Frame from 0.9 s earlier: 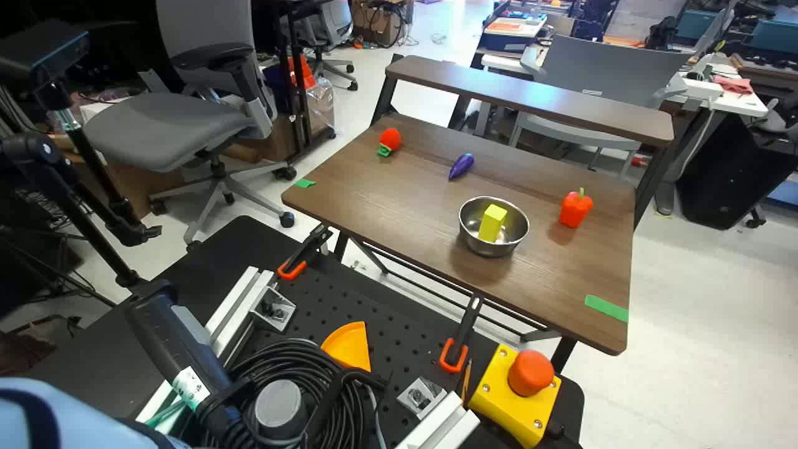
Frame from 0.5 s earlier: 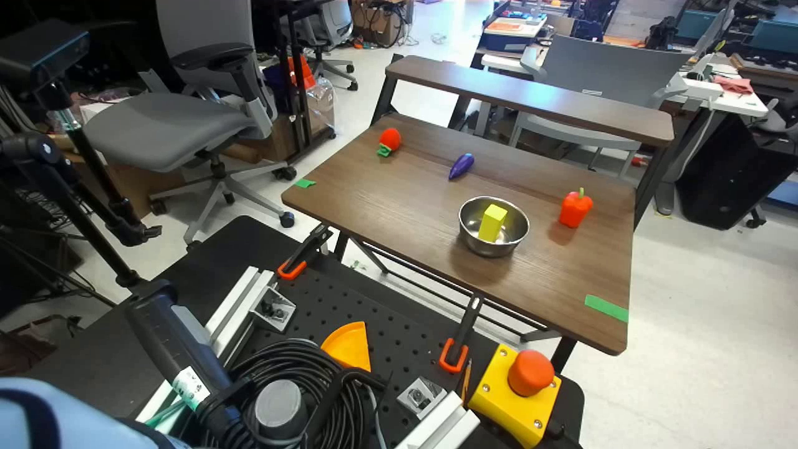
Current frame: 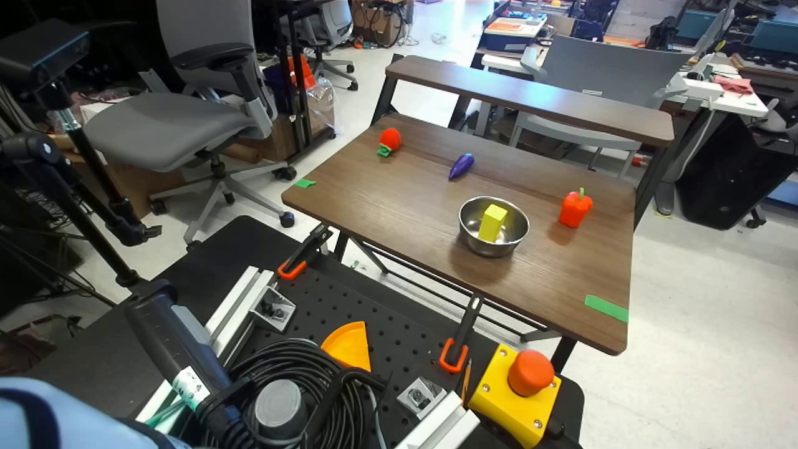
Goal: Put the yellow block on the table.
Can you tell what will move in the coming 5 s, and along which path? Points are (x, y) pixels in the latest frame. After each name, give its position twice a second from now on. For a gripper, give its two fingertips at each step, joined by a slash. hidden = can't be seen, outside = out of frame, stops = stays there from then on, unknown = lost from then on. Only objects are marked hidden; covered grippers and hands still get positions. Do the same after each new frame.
yellow block: (493, 223) (493, 223) (493, 223) (493, 223) (493, 223) (493, 223) (493, 223) (493, 223) (493, 221) (478, 201) (434, 147)
gripper: outside (536, 23)/(435, 10) (536, 101)/(467, 80) (531, 145)/(474, 125) (528, 178)/(477, 158) (529, 199)/(481, 180) (526, 215)/(480, 196) (520, 220)/(477, 203) (504, 220)/(487, 212) (510, 199)/(492, 192) (469, 120)/(451, 115)

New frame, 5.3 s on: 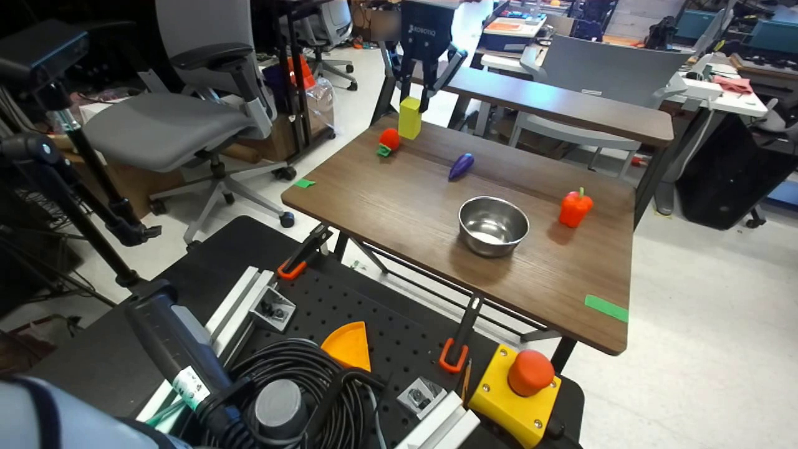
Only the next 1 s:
yellow block: (410, 118) (399, 155) (402, 178)
gripper: (424, 111)/(407, 106) (408, 150)/(393, 146) (415, 177)/(400, 173)

